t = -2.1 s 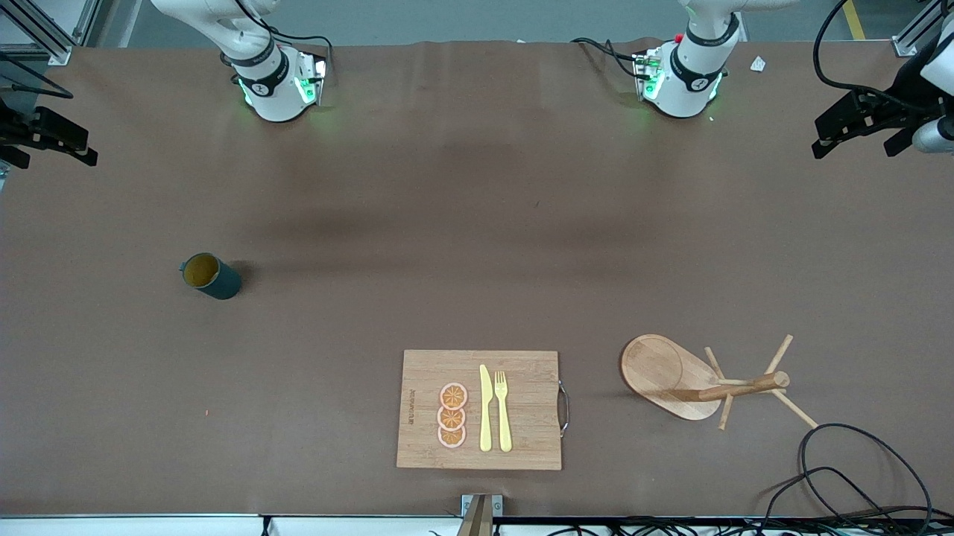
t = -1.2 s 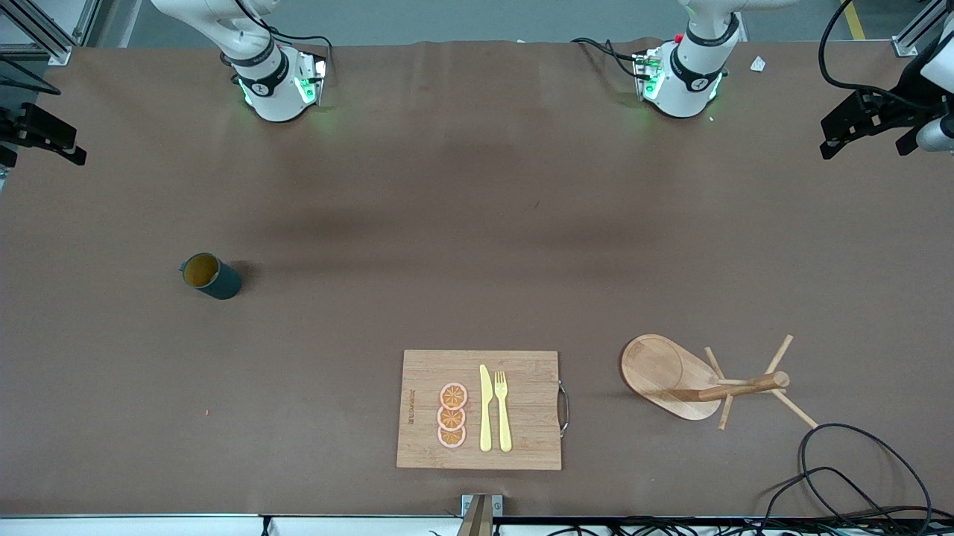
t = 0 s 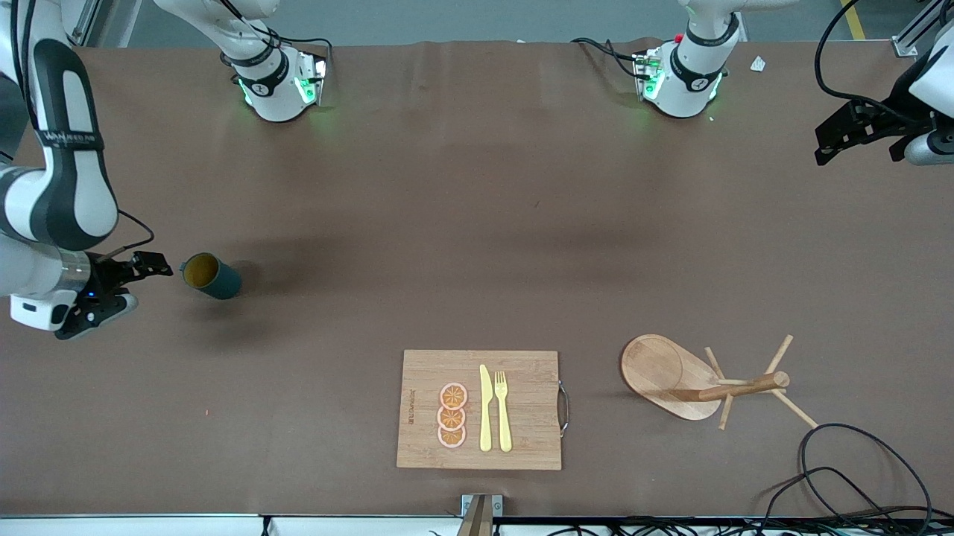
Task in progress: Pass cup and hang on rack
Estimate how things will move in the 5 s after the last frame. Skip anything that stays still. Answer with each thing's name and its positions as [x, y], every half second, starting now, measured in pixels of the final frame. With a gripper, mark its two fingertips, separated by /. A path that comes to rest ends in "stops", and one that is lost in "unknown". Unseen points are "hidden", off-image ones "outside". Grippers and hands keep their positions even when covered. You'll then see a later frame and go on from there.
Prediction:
dark teal mug: [212, 277] [212, 277] [212, 277] [228, 275] [288, 266] [348, 257] [399, 249] [426, 246] [452, 243] [473, 241] [473, 241]
robot's left gripper: [819, 161]/[887, 157] [816, 166]/[884, 163] [817, 169]/[885, 165] [803, 193]/[867, 189] [809, 196]/[874, 193] [808, 201]/[874, 198] [795, 212]/[861, 212] [785, 215]/[850, 215] [786, 216]/[852, 216] [786, 216]/[852, 216] [671, 224]/[729, 212]
robot's right gripper: [127, 293]/[166, 272] [158, 296]/[193, 273] [173, 296]/[203, 276] [192, 285]/[196, 282] [225, 273]/[226, 273] [307, 259]/[309, 259] [390, 241]/[393, 241] [443, 240]/[445, 240] [454, 243]/[458, 241] [432, 251]/[466, 241] [289, 263]/[337, 253]

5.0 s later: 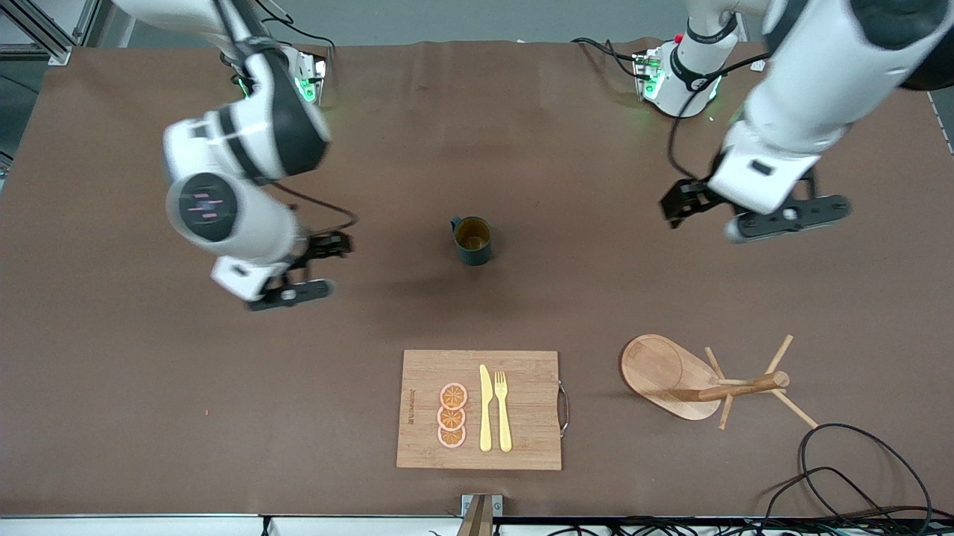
robot's left gripper: [673, 223]/[732, 212] [555, 245]/[600, 220] [482, 250]/[512, 221] [449, 230]/[474, 203] [448, 244]/[472, 221] [445, 242]/[470, 222] [444, 243]/[469, 221] [438, 239]/[463, 218] [430, 230]/[454, 209] [440, 243]/[462, 222] [445, 248]/[467, 228]
robot's right gripper: [291, 263]/[340, 253] [127, 269]/[179, 264] [91, 262]/[145, 261] [55, 254]/[111, 255] [55, 254]/[112, 254] [59, 241]/[115, 240] [58, 230]/[113, 230] [44, 209]/[101, 211] [15, 171]/[76, 173] [15, 162]/[76, 164] [16, 161]/[77, 163]

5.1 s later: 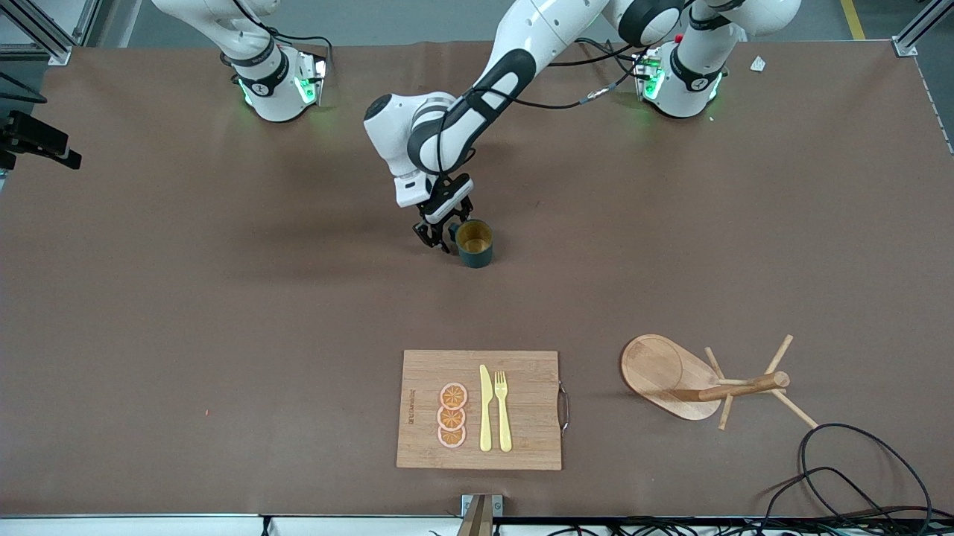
dark teal mug: [473, 243] [474, 245] [475, 247] [478, 250] [500, 249] [543, 258] [602, 284] [663, 314] [676, 334] [683, 355] [684, 375]
robot's left gripper: [447, 249]/[468, 229] [452, 249]/[467, 234] [455, 245]/[461, 240] [455, 250]/[461, 244] [466, 246]/[472, 239] [507, 252]/[515, 244] [555, 273]/[563, 264] [622, 296]/[629, 287] [661, 314]/[666, 305] [659, 342]/[660, 331] [670, 367]/[669, 356]

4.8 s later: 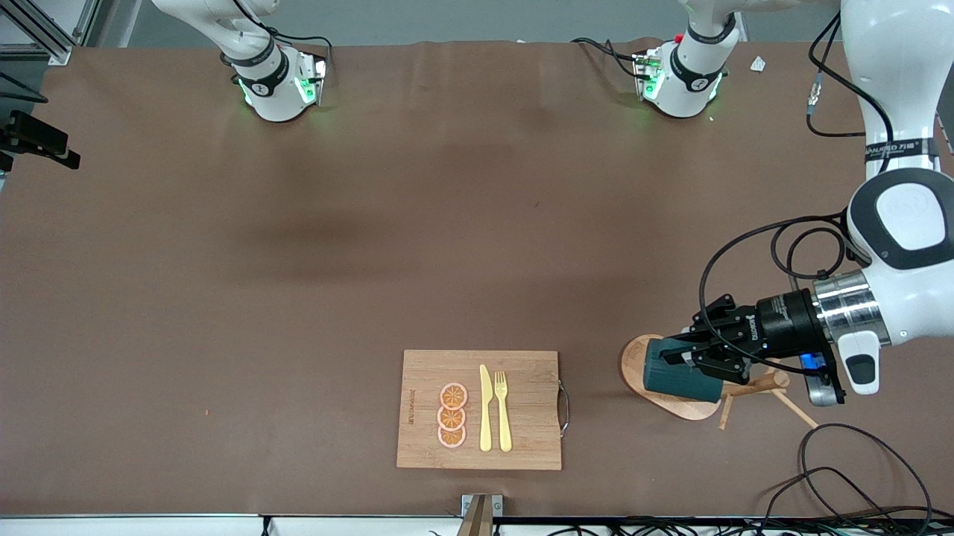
dark teal mug: [683, 371] [686, 381] [689, 386] [692, 388] [695, 390] [707, 398] [711, 402] [724, 402] [721, 399] [717, 391] [712, 381]
robot's left gripper: [665, 358]/[665, 347] [673, 374]/[671, 363] [673, 382]/[671, 370] [695, 388]/[691, 375] [696, 390]/[692, 378] [712, 400]/[707, 387] [719, 405]/[713, 392] [735, 406]/[728, 393] [734, 404]/[729, 392] [734, 413]/[721, 383] [763, 428]/[736, 369]

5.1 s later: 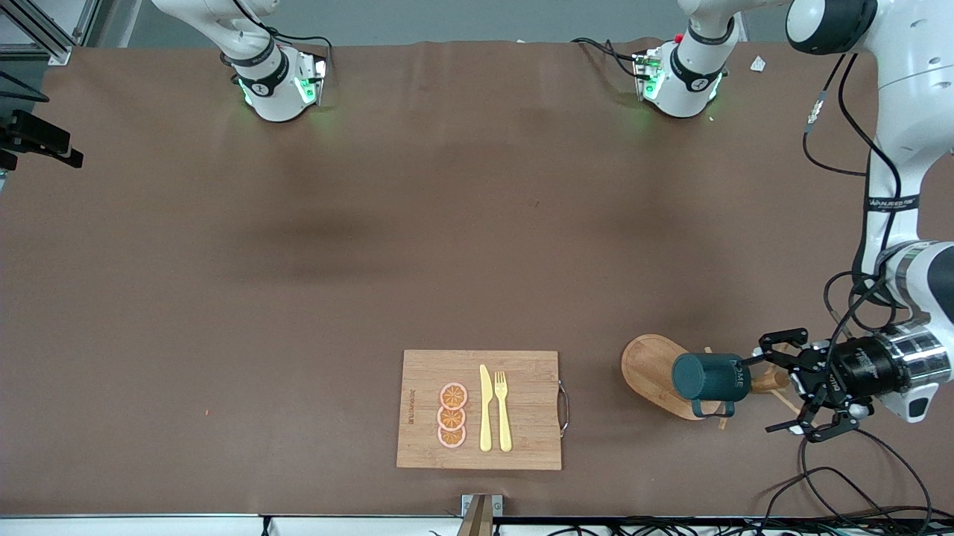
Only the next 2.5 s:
robot's left gripper: [768, 428]/[739, 369] [795, 407]/[763, 344] [797, 367]/[775, 310] [716, 330]/[738, 291] [793, 242]/[849, 229] [813, 196]/[878, 191]

